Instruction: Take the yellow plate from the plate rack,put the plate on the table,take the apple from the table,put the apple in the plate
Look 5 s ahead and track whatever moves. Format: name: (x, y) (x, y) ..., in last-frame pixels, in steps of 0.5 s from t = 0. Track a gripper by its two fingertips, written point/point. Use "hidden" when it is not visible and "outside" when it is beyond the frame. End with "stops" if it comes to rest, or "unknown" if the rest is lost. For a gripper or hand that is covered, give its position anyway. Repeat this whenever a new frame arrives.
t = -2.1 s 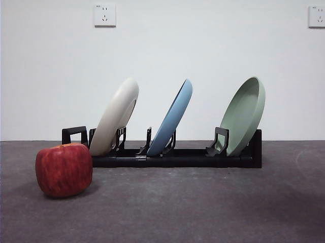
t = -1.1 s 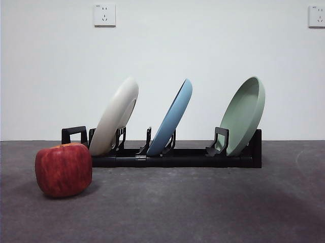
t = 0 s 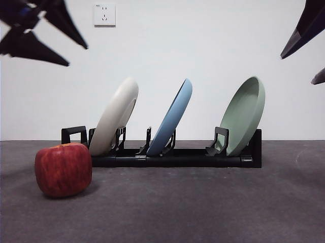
pale cream plate: (114, 116) (114, 116) (113, 115) (102, 60) (133, 63) (177, 136) (183, 180) (182, 187) stops
left gripper: (87, 48)/(69, 65) (131, 82)/(112, 92) (130, 89)/(125, 87) (124, 30)/(119, 27) outside (214, 128)/(208, 125) (220, 189)/(209, 181) (212, 133)/(189, 124) (134, 36)/(107, 34) outside outside
right gripper: (281, 58)/(312, 83) (282, 60)/(314, 85) (282, 60)/(313, 85) (282, 57)/(314, 82) (278, 26)/(308, 51) outside outside outside outside outside (67, 5)/(102, 28)

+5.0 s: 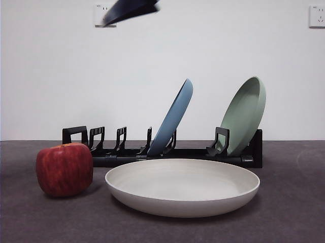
red apple: (64, 170) (64, 170) (65, 168) (83, 116) (192, 26) (197, 99) (185, 162) (184, 164) (185, 168) (181, 168) (181, 168)
right gripper: (69, 0)/(103, 24) (20, 122)/(82, 121) (24, 189)/(87, 173) (49, 129)/(104, 117) (161, 33)/(211, 30) (167, 113)/(215, 104) (158, 180)/(206, 163) (156, 179)/(205, 163) (148, 163)/(204, 153) (152, 70)/(200, 82) outside

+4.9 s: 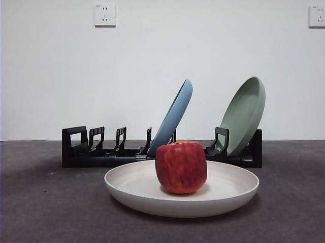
left gripper: outside outside (23, 26)/(0, 40) (3, 42)/(0, 58) outside outside outside outside outside outside outside
right gripper: outside outside outside (319, 44)/(324, 69) (323, 56)/(324, 81) (323, 57)/(324, 82) (323, 57)/(324, 82) (323, 57)/(324, 82) (323, 57)/(324, 82) outside outside

